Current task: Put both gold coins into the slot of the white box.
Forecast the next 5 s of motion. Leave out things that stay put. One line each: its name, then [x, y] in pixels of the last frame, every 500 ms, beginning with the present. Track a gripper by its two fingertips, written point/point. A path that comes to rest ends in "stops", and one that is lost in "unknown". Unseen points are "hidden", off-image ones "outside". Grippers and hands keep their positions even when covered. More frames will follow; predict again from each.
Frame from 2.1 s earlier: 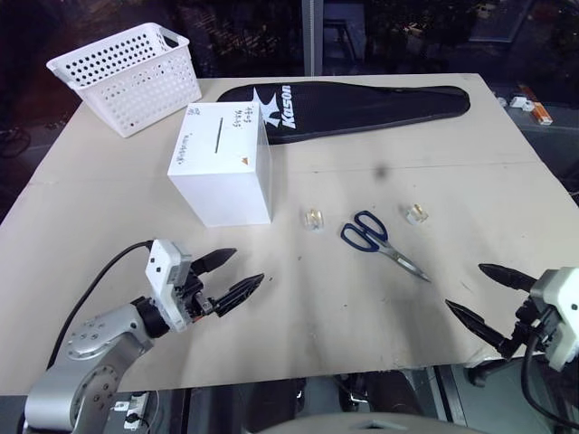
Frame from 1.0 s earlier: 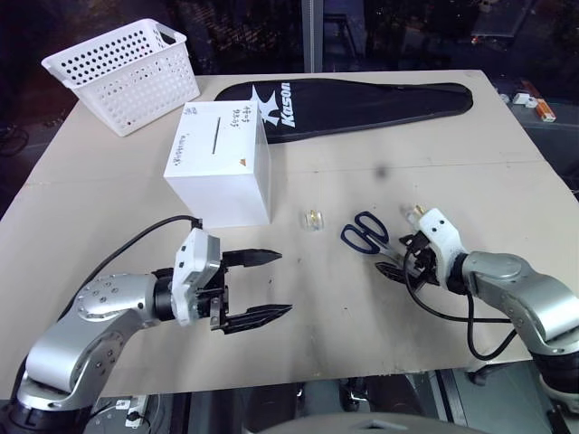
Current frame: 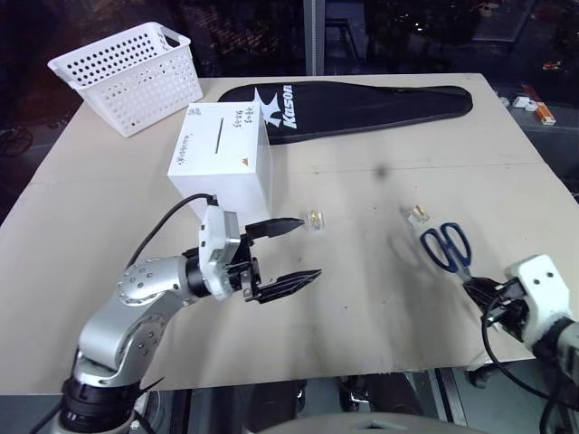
blue-handled scissors: [457, 264] hidden hidden hidden hidden [482, 243] [482, 243] hidden hidden hidden [482, 243]
gold coin: [418, 211] [418, 211] [418, 211] [418, 211] [418, 211] [418, 211] [412, 210] [383, 207] [356, 206] [342, 209] [334, 210]
left gripper: [304, 222]/[321, 270] [311, 218]/[330, 266] [313, 216]/[333, 264] [309, 219]/[330, 265] [305, 222]/[326, 268] [303, 224]/[324, 270] [304, 221]/[323, 263] [316, 206]/[329, 232] [327, 195]/[334, 208] [331, 197]/[337, 212] [334, 205]/[338, 212]
right gripper: [462, 284]/[469, 278] [454, 260]/[469, 250] [423, 231]/[449, 217] [417, 217]/[433, 208] [415, 216]/[428, 209] [414, 216]/[425, 209] [411, 214]/[416, 210] [382, 212]/[387, 207] [355, 212]/[361, 205] [341, 216]/[347, 208] [333, 219]/[340, 209]

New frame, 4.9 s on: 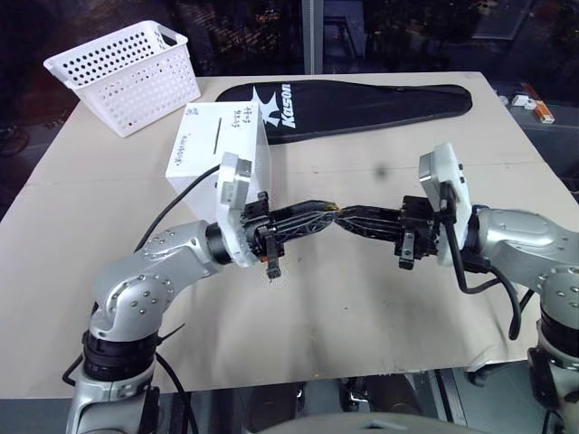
gold coin: [333, 210] [314, 181] [224, 70] [220, 102] [216, 129] hidden hidden hidden hidden hidden hidden
left gripper: [335, 204]/[338, 212] [311, 175]/[314, 182] [219, 62]/[224, 68] [216, 95]/[220, 101] [213, 121]/[218, 130] [222, 124]/[226, 131] [159, 76]/[166, 81] [199, 187]/[228, 221] [204, 221]/[238, 260] [206, 224]/[240, 262] [226, 218]/[252, 247]
right gripper: [334, 219]/[340, 210] [341, 218]/[353, 197] [376, 208]/[397, 158] [367, 201]/[389, 150] [359, 197]/[381, 145] [359, 196]/[382, 145] [343, 203]/[366, 158] [313, 217]/[331, 194] [302, 223]/[317, 207] [306, 218]/[314, 211] [305, 216]/[311, 210]

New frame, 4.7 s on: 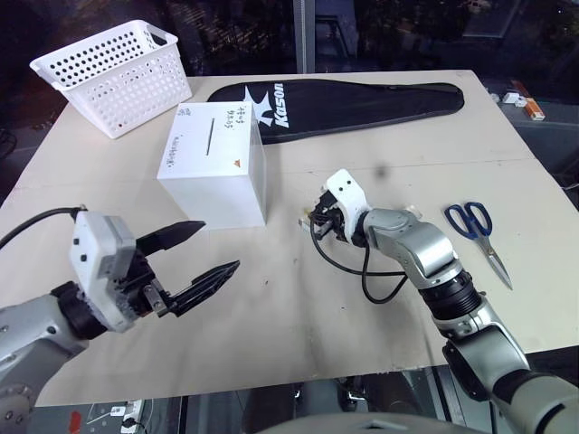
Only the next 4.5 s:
gold coin: [308, 214] [304, 212] [298, 212] [289, 217] [289, 219] hidden hidden hidden hidden hidden
left gripper: [205, 222]/[240, 261] [240, 215]/[261, 238] [269, 210]/[279, 219] [278, 210]/[284, 219] [282, 215]/[287, 222] [252, 182]/[257, 186] [222, 149]/[228, 151] [206, 129]/[215, 129] [202, 114]/[224, 114] [227, 116]/[261, 124]
right gripper: [308, 216]/[313, 212] [304, 216]/[309, 210] [299, 217]/[305, 209] [290, 223]/[296, 214] [290, 226]/[297, 215] [315, 213]/[325, 187] [340, 200]/[352, 159] [361, 190]/[375, 138] [367, 196]/[383, 144] [382, 201]/[399, 151]

